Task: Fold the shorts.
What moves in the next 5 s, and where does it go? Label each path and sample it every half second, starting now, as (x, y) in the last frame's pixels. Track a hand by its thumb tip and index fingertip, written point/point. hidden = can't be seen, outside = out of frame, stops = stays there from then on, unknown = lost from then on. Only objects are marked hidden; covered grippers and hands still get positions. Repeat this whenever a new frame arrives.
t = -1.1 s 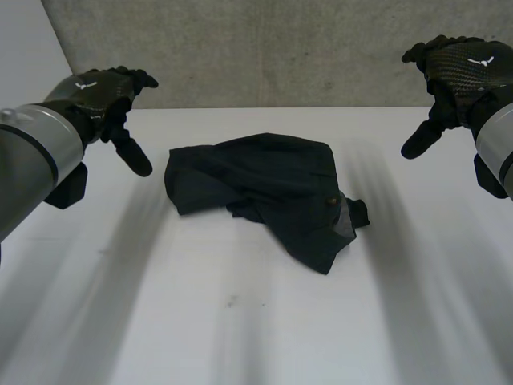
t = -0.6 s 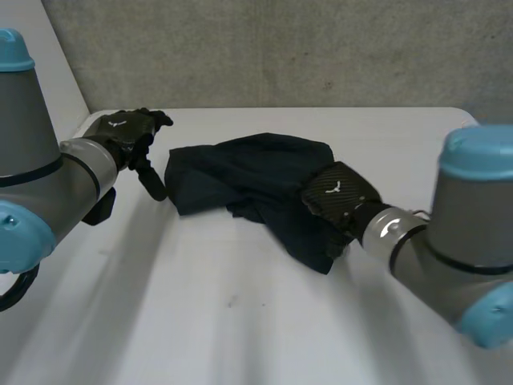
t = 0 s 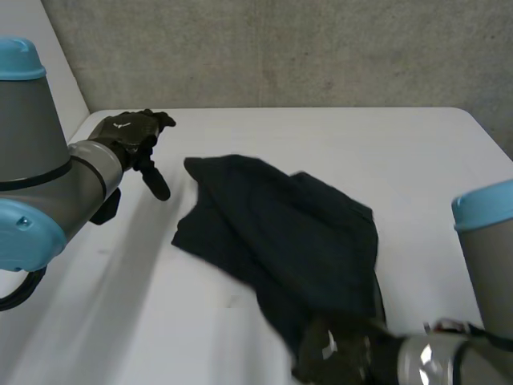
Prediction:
dark green shorts: (289, 249) (300, 272) (300, 271) (291, 256) (277, 230) (263, 204) (261, 197) (261, 195) (260, 191) (256, 183) (255, 181)
left black-gloved robot hand: (165, 197)/(174, 124) (194, 201)/(212, 136) (203, 205)/(215, 171) (194, 181)/(203, 161) (174, 140)/(181, 121) (153, 98)/(158, 82) (168, 158)/(173, 128) (191, 244)/(197, 195) (212, 301)/(217, 241) (217, 251)/(220, 211) (209, 233)/(215, 208)
right black-gloved robot hand: (313, 383)/(298, 369) (348, 242)/(316, 177) (351, 233)/(332, 197) (354, 202)/(341, 179) (355, 156)/(345, 136) (357, 109)/(348, 92) (362, 141)/(347, 117) (367, 191)/(344, 159) (370, 227)/(342, 192) (362, 209)/(342, 185) (359, 209)/(340, 186)

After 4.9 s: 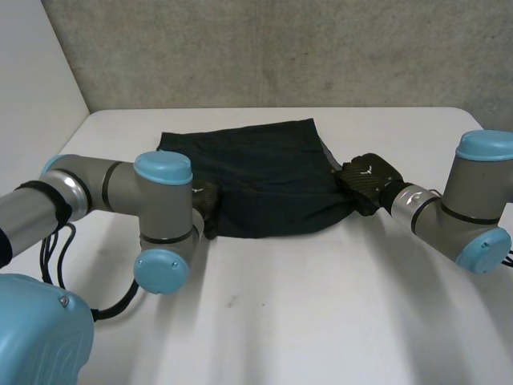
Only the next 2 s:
dark green shorts: (255, 181) (255, 178) (261, 256) (273, 247) (287, 224)
left black-gloved robot hand: (211, 236)/(216, 209) (203, 224)/(209, 204) (127, 341)/(147, 305) (176, 201)/(188, 183) (215, 164)/(226, 132)
right black-gloved robot hand: (359, 209)/(340, 186) (361, 209)/(343, 185) (386, 309)/(364, 282) (375, 234)/(362, 215) (362, 181)/(349, 148)

